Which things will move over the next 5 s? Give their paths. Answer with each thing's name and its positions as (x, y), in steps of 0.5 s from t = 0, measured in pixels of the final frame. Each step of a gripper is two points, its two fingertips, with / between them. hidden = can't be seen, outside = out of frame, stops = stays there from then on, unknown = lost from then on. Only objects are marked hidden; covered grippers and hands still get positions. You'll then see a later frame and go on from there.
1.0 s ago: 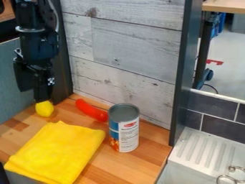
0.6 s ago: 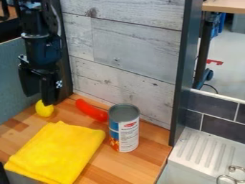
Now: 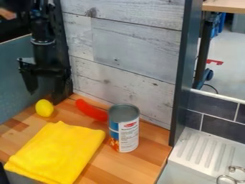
yellow lemon: (44, 108) (44, 108) (42, 108) (40, 108) (37, 108) (30, 109) (33, 102) (59, 101) (71, 137) (79, 166) (94, 183)
black robot gripper: (32, 94)/(57, 99) (36, 87)/(62, 90) (33, 96)/(58, 97) (28, 104)/(53, 104) (24, 113)/(49, 111) (21, 120)/(42, 115) (23, 113)/(43, 108) (49, 109)/(69, 110) (59, 144)/(79, 150) (67, 171)/(87, 179) (82, 183)/(102, 183)

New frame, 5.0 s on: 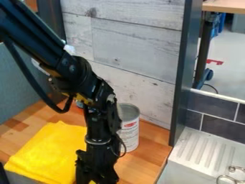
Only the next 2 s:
yellow lemon: (94, 183) (101, 183) (104, 183) (107, 182) (108, 181)
black robot gripper: (82, 183)/(102, 183) (85, 180)/(105, 181) (71, 160)/(90, 166) (58, 141)/(74, 151) (50, 129)/(65, 142)

